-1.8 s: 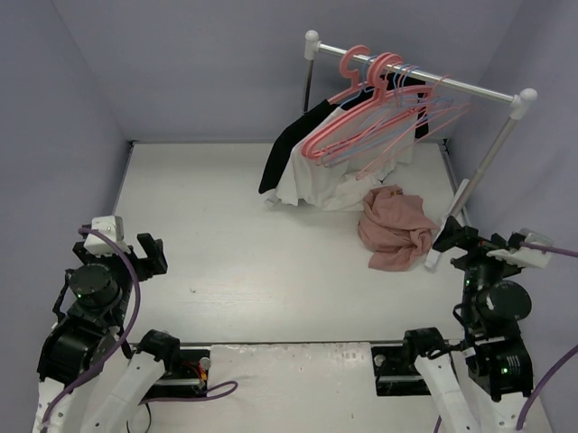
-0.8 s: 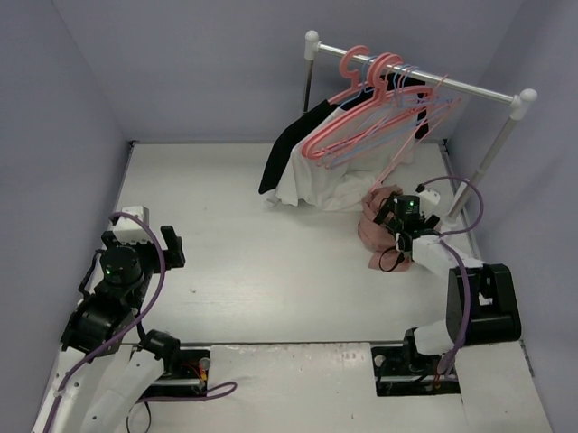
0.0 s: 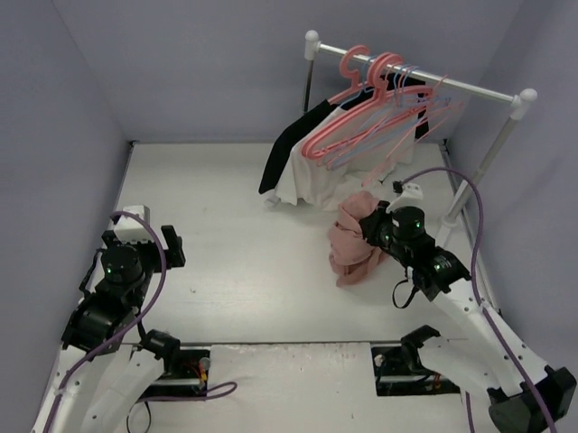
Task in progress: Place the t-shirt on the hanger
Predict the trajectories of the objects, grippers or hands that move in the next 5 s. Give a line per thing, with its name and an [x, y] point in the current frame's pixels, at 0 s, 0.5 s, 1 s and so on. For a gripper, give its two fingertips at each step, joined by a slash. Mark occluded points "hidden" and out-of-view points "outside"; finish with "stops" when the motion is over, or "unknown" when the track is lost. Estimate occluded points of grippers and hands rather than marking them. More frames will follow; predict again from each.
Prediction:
pink t-shirt: [359, 238] [288, 260] [270, 269] [252, 277] [251, 276] [250, 275] [252, 275] [255, 274] [256, 272] [254, 265] [250, 261]
robot's left gripper: [148, 238]/[179, 236] [146, 238]/[178, 236] [161, 236]/[192, 236] [154, 253]/[182, 243] [131, 267]/[158, 251] [128, 270]/[156, 254] [134, 269]/[162, 254] [165, 266]/[190, 253] [181, 280]/[199, 270] [197, 280]/[197, 279] [189, 191]/[189, 191]
robot's right gripper: [362, 222]/[363, 222] [279, 236]/[280, 235] [301, 249]/[315, 244] [264, 260]/[271, 247] [236, 296]/[237, 283] [223, 307]/[224, 295] [231, 292]/[231, 292] [242, 273]/[242, 273] [243, 274]/[243, 274] [242, 273]/[242, 273] [242, 240]/[242, 240]

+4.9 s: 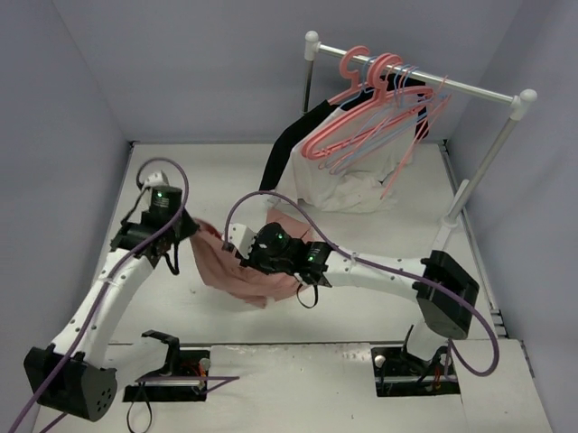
pink t-shirt: [253, 260] [240, 265] [228, 270] stops
thin pink wire hanger: [422, 133] [422, 133] [422, 133] [422, 133] [422, 133] [422, 133] [423, 135] [425, 149] [427, 177] [350, 238] [311, 271]
robot's left gripper: [194, 222]/[194, 222] [178, 140]/[178, 140] [215, 246]/[215, 246] [224, 217]/[224, 217] [221, 221]/[221, 221] [218, 226]/[218, 226] [218, 227]/[218, 227] [219, 228]/[219, 228] [218, 228]/[218, 228] [200, 236]/[200, 236] [196, 245]/[196, 245]
robot's right gripper: [245, 256]/[245, 256] [242, 171]/[242, 171] [275, 272]/[275, 272] [279, 217]/[299, 206] [401, 132]/[432, 146] [404, 137]/[428, 150] [411, 145]/[416, 149] [428, 143]/[428, 143] [416, 178]/[416, 178] [351, 247]/[351, 247] [326, 281]/[326, 281]

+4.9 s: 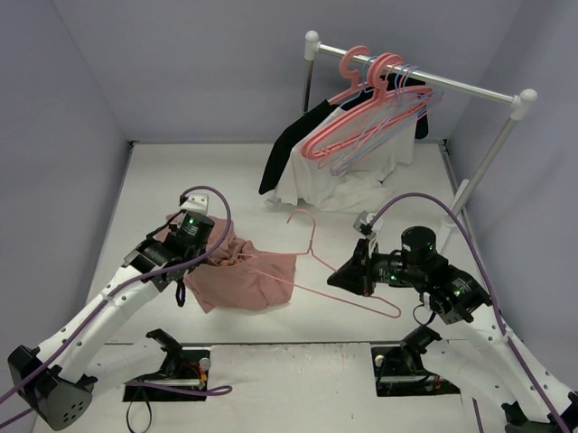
pink t-shirt: [228, 267] [230, 267] [231, 267] [229, 266] [214, 245] [209, 245] [209, 247] [210, 227] [218, 236] [219, 237] [224, 228]
thin pink wire hanger: [312, 272] [298, 258] [284, 253] [269, 247] [262, 211] [263, 204] [257, 214] [258, 181] [252, 189] [251, 198] [253, 198]
robot's left gripper: [196, 247]/[196, 247] [200, 238]/[200, 238] [205, 236]/[205, 236] [207, 228]/[207, 228] [198, 173]/[198, 173] [187, 179]/[187, 179] [207, 184]/[207, 184] [208, 150]/[208, 150] [226, 173]/[226, 173] [220, 167]/[220, 167] [262, 171]/[262, 171]
robot's right gripper: [328, 281]/[328, 281] [316, 269]/[316, 269] [300, 262]/[300, 262] [286, 253]/[286, 253] [275, 215]/[275, 215] [280, 212]/[280, 212] [274, 224]/[274, 224] [272, 189]/[272, 189] [266, 190]/[266, 190] [268, 204]/[268, 204] [269, 206]/[269, 206]

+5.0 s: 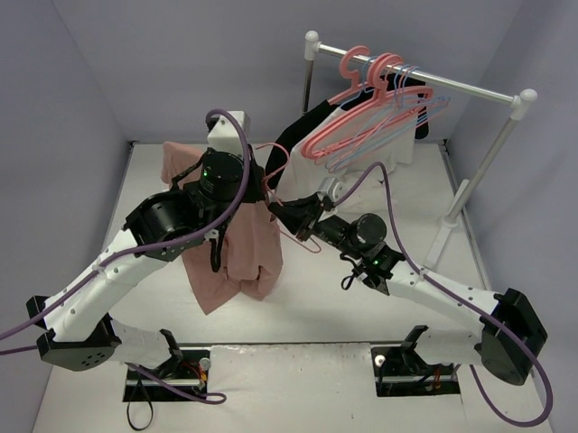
pink t-shirt: [224, 227] [228, 235] [225, 244] [225, 248] [221, 257] [214, 264] [210, 270] stops
thin pink wire hanger: [253, 198] [256, 198] [251, 209] [249, 216] [244, 226] [229, 229] [217, 251] [208, 248] stops
robot's left gripper: [262, 171]/[262, 171] [222, 166]/[251, 172] [199, 163]/[220, 187] [236, 198]/[240, 215] [236, 217]/[236, 217] [217, 224]/[217, 224] [209, 251]/[209, 251] [199, 249]/[199, 249] stops
robot's right gripper: [268, 206]/[268, 206] [274, 203]/[274, 203] [266, 215]/[266, 215] [263, 222]/[263, 222] [262, 224]/[262, 222] [283, 213]/[298, 200] [271, 250]/[283, 245] [238, 279]/[252, 273] [244, 267]/[253, 257] [236, 274]/[239, 267] [234, 268]/[238, 259]

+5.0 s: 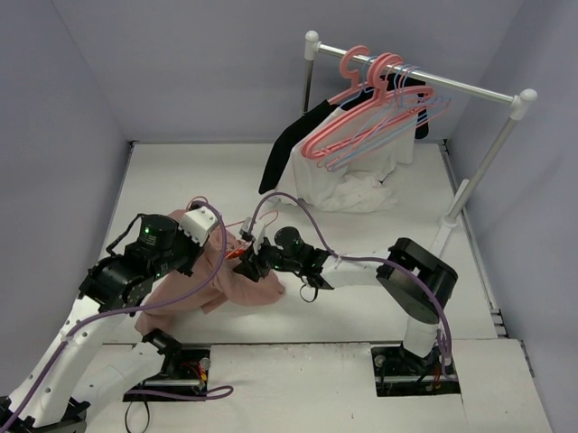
pink t-shirt: [206, 269] [210, 247] [215, 244] [218, 264] [218, 265] [219, 265] [220, 265] [220, 264] [219, 262] [230, 257] [242, 248]
thin pink wire hanger: [210, 246] [204, 198] [210, 202] [228, 262] [231, 267] [231, 268] [231, 268] [232, 266] [233, 260] [240, 249] [241, 237]
robot's left gripper: [204, 247]/[204, 247] [197, 218]/[197, 218] [199, 189]/[199, 189] [230, 265]/[230, 265] [233, 265]/[233, 265] [233, 266]/[233, 266] [234, 267]/[234, 267] [233, 266]/[233, 266] [221, 264]/[221, 264] [228, 249]/[228, 249] [227, 233]/[227, 233]
robot's right gripper: [234, 268]/[238, 260] [241, 241]/[241, 241] [258, 191]/[258, 191] [273, 288]/[275, 283] [267, 266]/[282, 259] [260, 278]/[275, 273] [266, 291]/[278, 287] [283, 276]/[283, 276] [313, 233]/[313, 233] [321, 213]/[321, 213] [269, 193]/[269, 193]

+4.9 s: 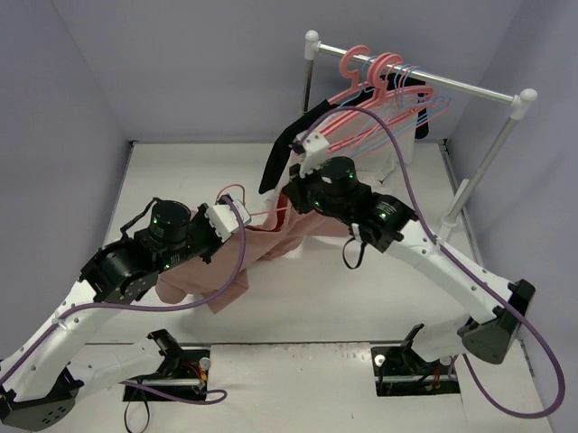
pink t-shirt: [244, 246] [235, 254] [240, 254] [244, 257] [241, 257] [242, 258] [244, 258] [260, 257] [267, 198] [281, 204] [313, 239]
thin pink wire hanger: [244, 234] [234, 246] [242, 244] [250, 251] [248, 251] [252, 252] [257, 251] [256, 227] [255, 127] [267, 144] [308, 198]
robot's left gripper: [233, 230]/[233, 230] [224, 241]/[224, 241] [242, 239]/[242, 239] [243, 246]/[243, 246] [244, 249]/[244, 249] [247, 246]/[247, 246] [256, 246]/[256, 246] [218, 225]/[232, 243] [152, 188]/[178, 199] [118, 177]/[148, 185] [124, 191]/[152, 199]
robot's right gripper: [284, 190]/[284, 190] [256, 212]/[256, 211] [261, 221]/[262, 220] [315, 221]/[324, 205] [301, 241]/[304, 229] [299, 249]/[299, 247] [295, 248]/[295, 248] [302, 230]/[302, 230] [304, 165]/[304, 165] [315, 115]/[316, 114] [351, 216]/[351, 215]

